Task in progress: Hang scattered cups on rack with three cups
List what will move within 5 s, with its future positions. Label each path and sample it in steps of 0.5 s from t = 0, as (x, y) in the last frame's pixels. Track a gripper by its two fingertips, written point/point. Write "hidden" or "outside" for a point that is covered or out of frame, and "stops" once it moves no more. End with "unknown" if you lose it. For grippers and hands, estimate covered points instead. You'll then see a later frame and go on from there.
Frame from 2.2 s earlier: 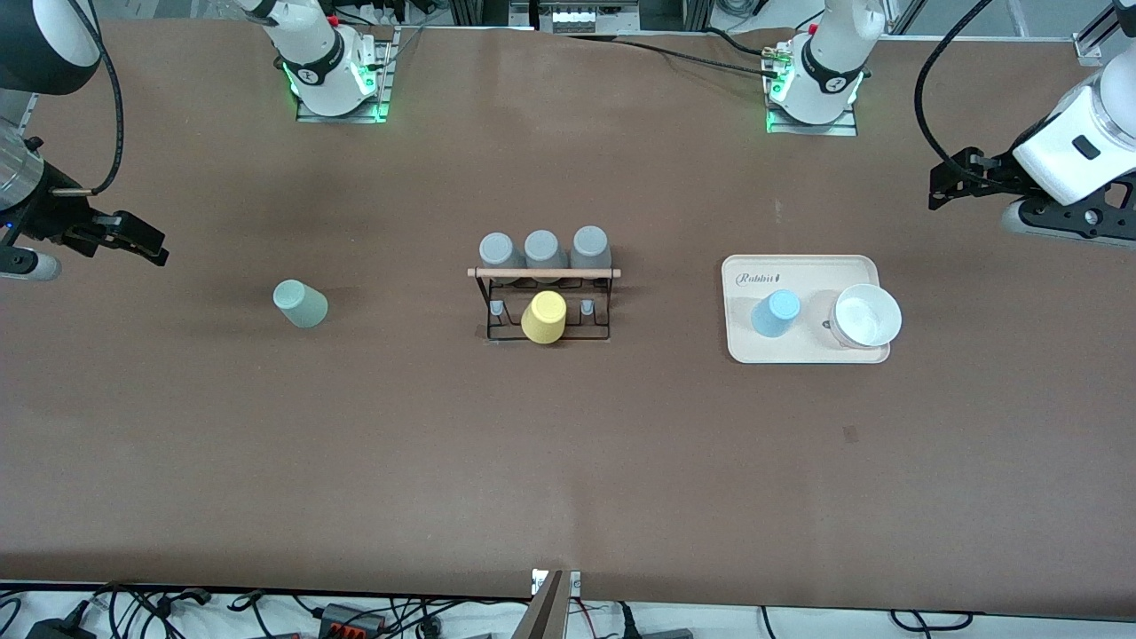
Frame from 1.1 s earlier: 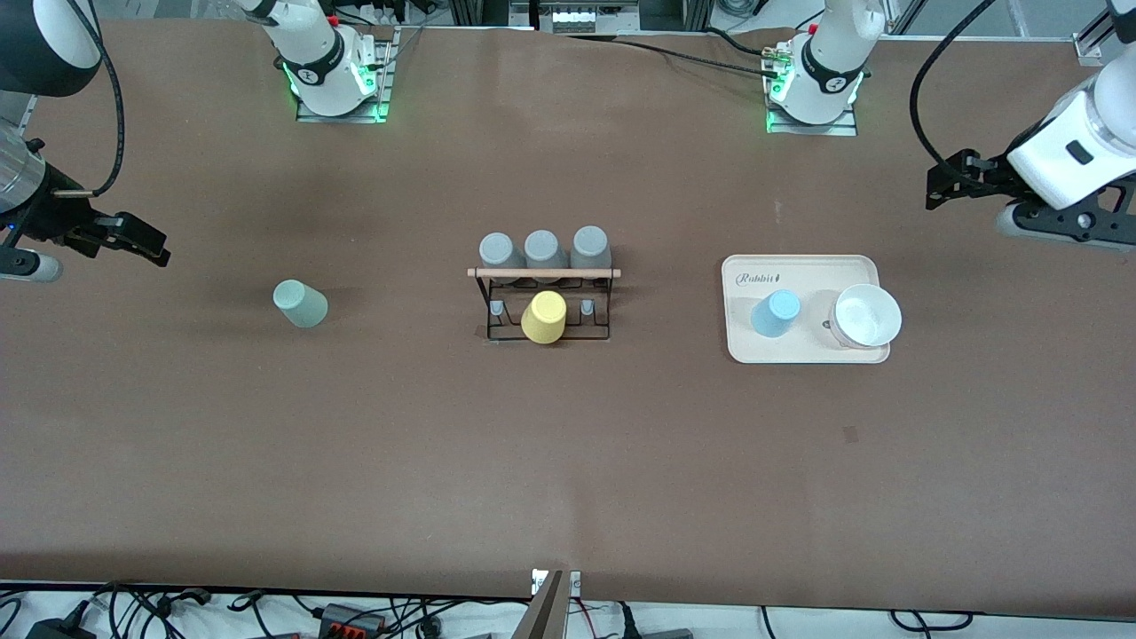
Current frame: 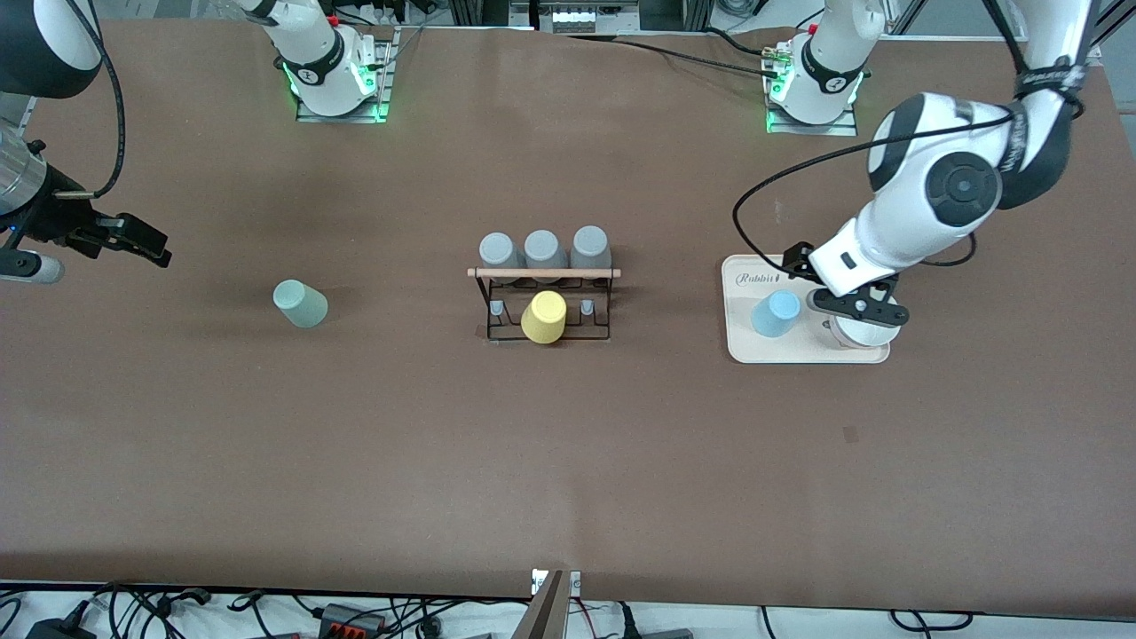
light blue cup: (776, 314) (776, 314) (773, 314) (773, 315) (778, 320) (784, 317) (749, 297) (660, 292) (595, 308) (586, 312) (586, 312)
robot's left gripper: (792, 274)/(847, 286) (765, 286)/(813, 298) (754, 303)/(800, 315) (755, 305)/(800, 316) (772, 311)/(804, 319) (779, 313)/(812, 321) (746, 278)/(784, 289) (632, 269)/(672, 273) (578, 301)/(616, 300) stops

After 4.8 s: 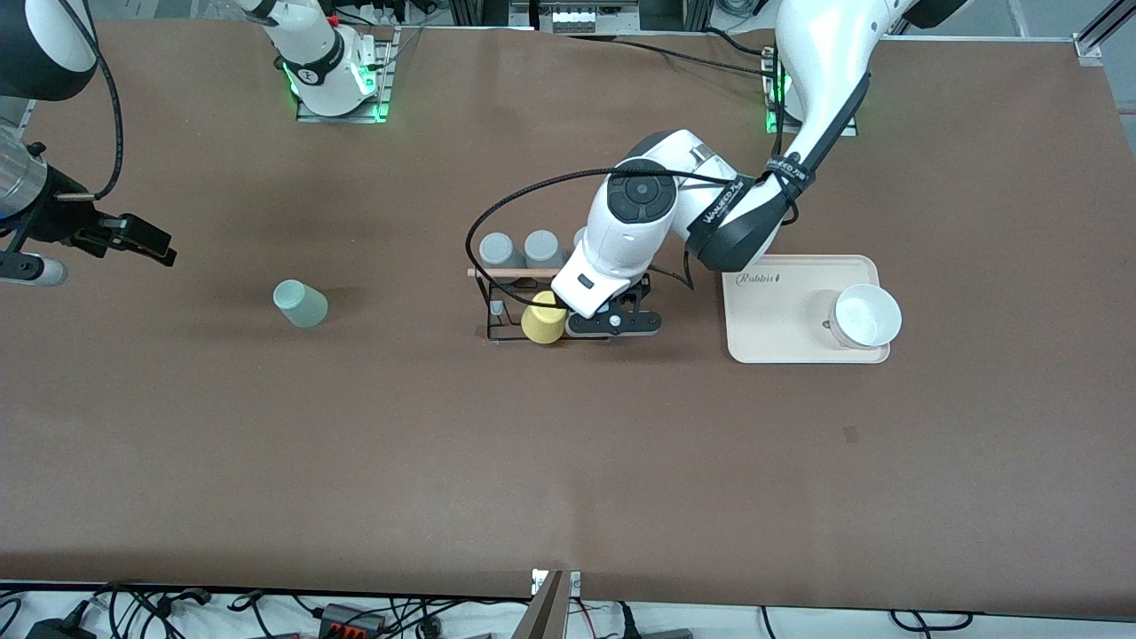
robot's left gripper: (573, 306)/(610, 305) (576, 310)/(612, 309) (569, 307)/(604, 307) (570, 308)/(605, 308) (562, 306)/(613, 307) (580, 298)/(635, 298) (674, 265)/(738, 268) (830, 250)/(905, 256) (920, 230)/(994, 240) (936, 237)/(1006, 245) (915, 217)/(986, 230)
robot's right gripper: (107, 251)/(169, 260) (106, 252)/(168, 261) (107, 253)/(169, 261) (101, 248)/(162, 258) (106, 254)/(167, 264) (161, 280)/(217, 287) (189, 285)/(241, 292) (237, 296)/(286, 299) (245, 306)/(292, 307) (252, 308)/(298, 309) (255, 298)/(300, 299)

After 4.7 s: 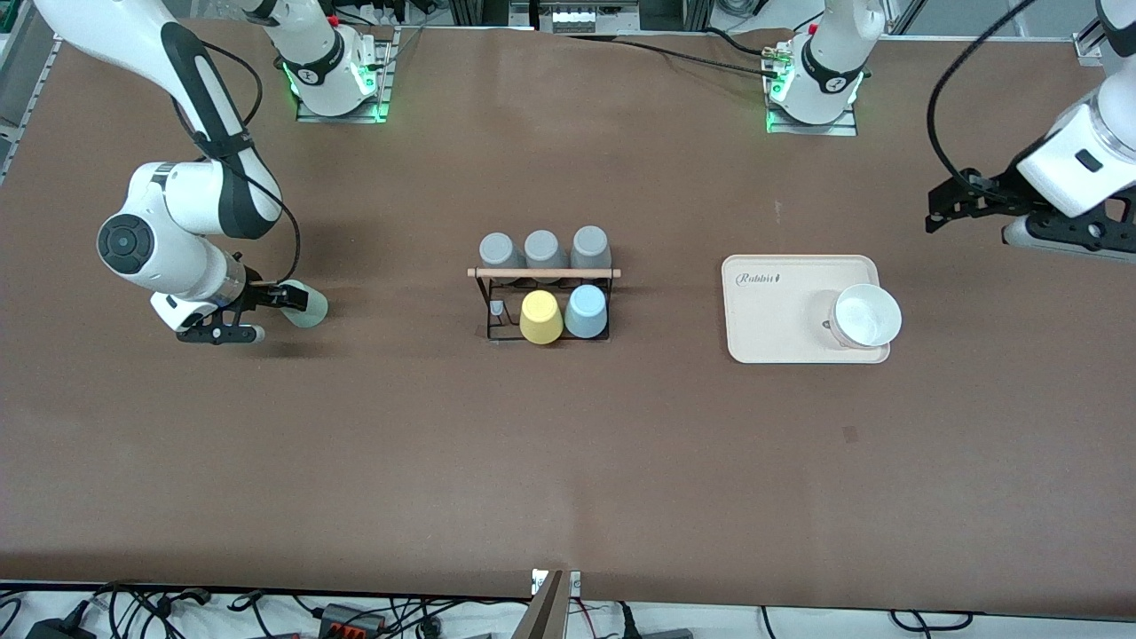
pale green cup: (300, 304) (298, 304) (296, 304) (296, 305) (301, 310) (353, 303) (411, 296) (454, 299) (477, 309) (495, 318) (495, 319)
robot's right gripper: (254, 305)/(300, 306) (254, 297)/(300, 298) (265, 299)/(298, 299) (269, 300)/(300, 300) (268, 306)/(303, 304) (330, 296)/(366, 295) (362, 286)/(400, 283) (451, 295)/(488, 295) (463, 298)/(499, 299) (475, 312)/(509, 315) (462, 316)/(515, 323)

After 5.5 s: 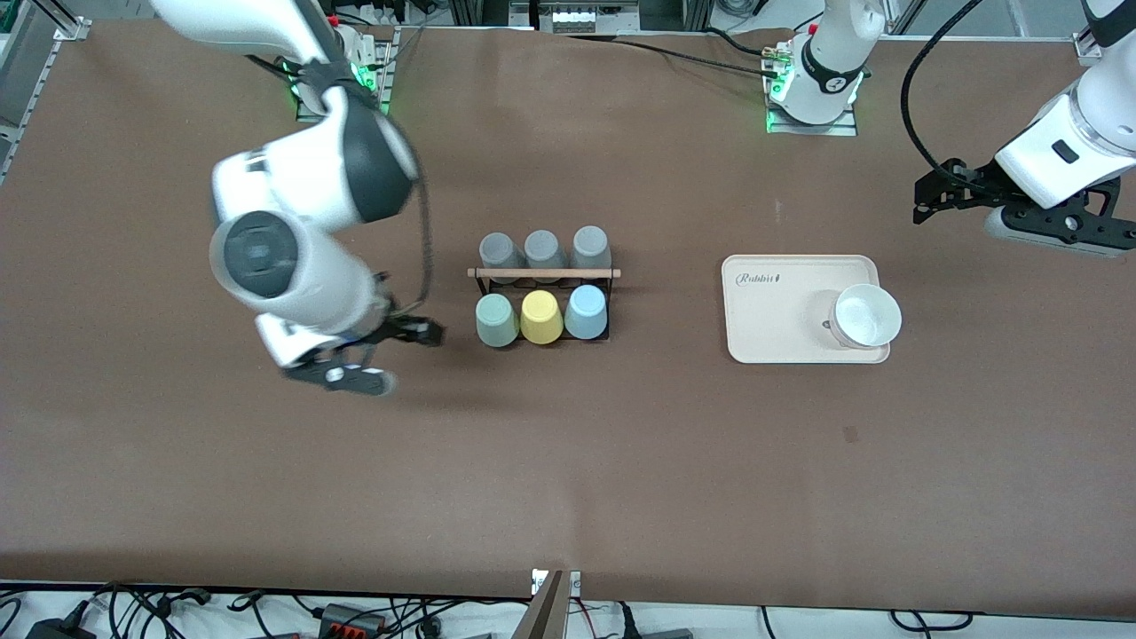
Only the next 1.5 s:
robot's right gripper: (369, 327)/(426, 339) (237, 335)/(296, 347) (162, 305)/(228, 314) (162, 261)/(226, 264)

